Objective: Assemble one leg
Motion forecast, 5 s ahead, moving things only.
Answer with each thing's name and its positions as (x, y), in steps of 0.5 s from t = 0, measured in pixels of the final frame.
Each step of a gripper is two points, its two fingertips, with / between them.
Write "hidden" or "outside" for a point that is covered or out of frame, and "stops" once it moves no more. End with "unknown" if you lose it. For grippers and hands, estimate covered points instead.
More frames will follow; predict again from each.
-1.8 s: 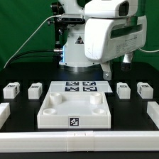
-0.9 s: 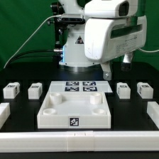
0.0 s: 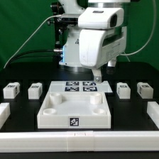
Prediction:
white square tabletop: (75, 109) (75, 109) (75, 109) (75, 109) (75, 109) (75, 109) (74, 107) (74, 107) (79, 109) (94, 113) (112, 118)
robot gripper: (98, 83)/(110, 74) (84, 89)/(92, 79) (84, 91)/(90, 80) (83, 94)/(86, 83) (80, 100)/(80, 89) (77, 103)/(77, 91) (77, 99)/(77, 94) (77, 98)/(77, 95) (82, 99)/(81, 96) (95, 103)/(94, 100) (110, 108)/(109, 104)

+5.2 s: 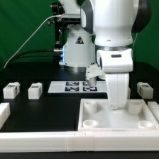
robot gripper: (115, 109)/(113, 106) (116, 109)/(115, 106) (114, 113)/(111, 102) (112, 106)/(114, 94) (111, 96)/(118, 85) (108, 89)/(122, 80) (103, 89)/(127, 82) (117, 88)/(144, 82) (125, 86)/(153, 83) (130, 85)/(156, 83) (135, 83)/(158, 83)

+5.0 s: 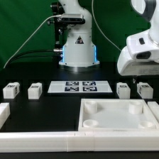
white table leg with tags: (145, 90) (145, 90) (145, 90) (145, 90) (145, 90) (145, 90) (145, 90) (145, 79) (146, 77) (141, 74) (137, 71)
robot gripper: (135, 83)/(158, 83) (133, 88)/(158, 88) (131, 89)/(157, 89) (131, 91)/(157, 91) (133, 93)/(156, 93) (137, 94)/(153, 94) (139, 94)/(152, 93) (139, 82)/(152, 81) (141, 79)/(155, 78) (135, 74)/(151, 72) (130, 69)/(147, 67)

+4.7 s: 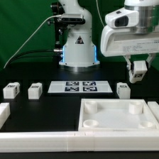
white table leg with tags: (137, 72) (137, 71) (136, 71) (135, 72) (136, 75) (133, 75) (131, 79) (132, 83) (137, 89) (142, 95) (146, 100)
robot gripper: (131, 70)/(148, 68) (129, 69)/(147, 67) (128, 68)/(147, 65) (127, 68)/(147, 65) (127, 70)/(147, 66) (124, 70)/(145, 67) (121, 73)/(143, 70) (123, 77)/(144, 74) (127, 82)/(149, 79) (131, 88)/(154, 85) (136, 92)/(158, 89)

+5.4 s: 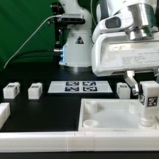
white table leg with tags: (149, 103) (149, 108) (148, 108) (148, 108) (148, 108) (148, 108) (148, 108) (148, 108) (147, 108) (148, 108) (149, 108)
robot gripper: (139, 95)/(158, 92) (139, 100)/(158, 97) (134, 101)/(158, 97) (129, 100)/(158, 96) (122, 92)/(158, 89) (120, 85)/(155, 82) (125, 89)/(158, 84) (128, 98)/(158, 92) (134, 101)/(158, 96) (138, 101)/(158, 98) (137, 100)/(158, 100)

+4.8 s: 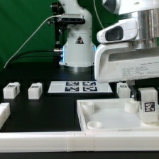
white square tabletop: (117, 120) (121, 119) stops
white table leg with tags: (149, 108) (151, 108) (152, 109) stops
robot gripper: (138, 101)/(158, 99) (137, 99)/(158, 101) (140, 97)/(158, 103) (139, 96)/(158, 105) (138, 96)/(158, 104) (134, 100)/(158, 100) (136, 102)/(158, 96) (138, 102)/(158, 97) (140, 102)/(158, 98) (141, 101)/(158, 100) (141, 100)/(158, 102)

